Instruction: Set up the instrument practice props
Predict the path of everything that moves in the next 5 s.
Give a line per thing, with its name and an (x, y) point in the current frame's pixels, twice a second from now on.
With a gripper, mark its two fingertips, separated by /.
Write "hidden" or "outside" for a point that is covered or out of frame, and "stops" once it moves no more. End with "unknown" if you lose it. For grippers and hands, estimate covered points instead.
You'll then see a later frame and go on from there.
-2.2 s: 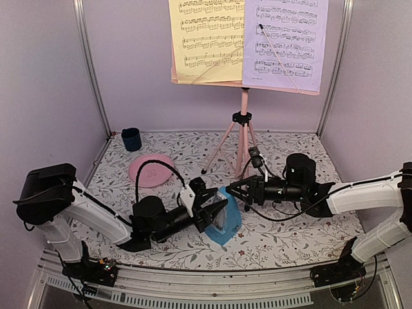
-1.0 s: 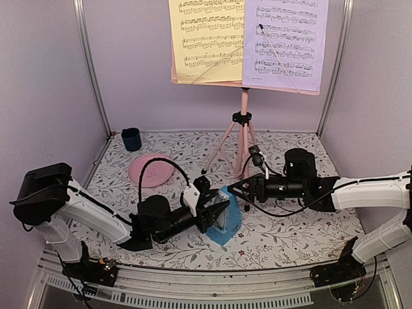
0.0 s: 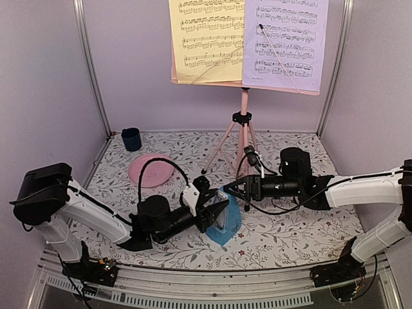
blue metronome: (223, 217) (222, 217) (221, 216) (220, 215) (220, 215) (220, 215) (220, 216) (220, 216) (220, 216) (218, 215) (211, 209)
clear plastic metronome cover: (218, 212) (216, 212) (216, 213) (206, 217) (180, 207) (168, 209) hidden hidden hidden hidden hidden
robot's left gripper: (219, 193)/(228, 202) (217, 193)/(226, 203) (216, 198)/(224, 210) (205, 199)/(213, 211) (172, 179)/(181, 183) (164, 188)/(174, 190) (172, 190)/(182, 193) (171, 179)/(184, 184) (185, 201)/(192, 206) (191, 204)/(196, 207) (194, 207)/(198, 209)
robot's right gripper: (225, 192)/(232, 190) (225, 192)/(229, 189) (224, 191)/(228, 188) (225, 190)/(230, 186) (227, 186)/(233, 183) (227, 186)/(233, 183) (226, 186)/(234, 182) (232, 191)/(244, 185) (245, 226)/(253, 223) (234, 216)/(239, 215) (225, 201)/(232, 200)

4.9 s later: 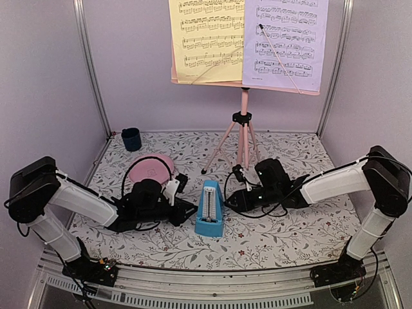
blue metronome: (210, 209) (218, 211) (220, 211) stops
robot's left gripper: (194, 206)/(198, 209) (200, 213)/(204, 216) (203, 214)/(208, 217) (203, 213)/(208, 216) (203, 213)/(208, 216) (203, 212)/(209, 215) (201, 206)/(209, 211) (196, 199)/(205, 204) (194, 199)/(203, 204) (178, 188)/(188, 192) (141, 166)/(157, 168)
robot's right gripper: (225, 203)/(231, 202) (233, 199)/(245, 192) (224, 208)/(238, 199) (220, 202)/(234, 196) (224, 202)/(234, 197) (223, 204)/(237, 198) (229, 199)/(244, 193) (240, 200)/(255, 196) (259, 201)/(275, 199) (273, 181)/(289, 180) (289, 161)/(306, 162)

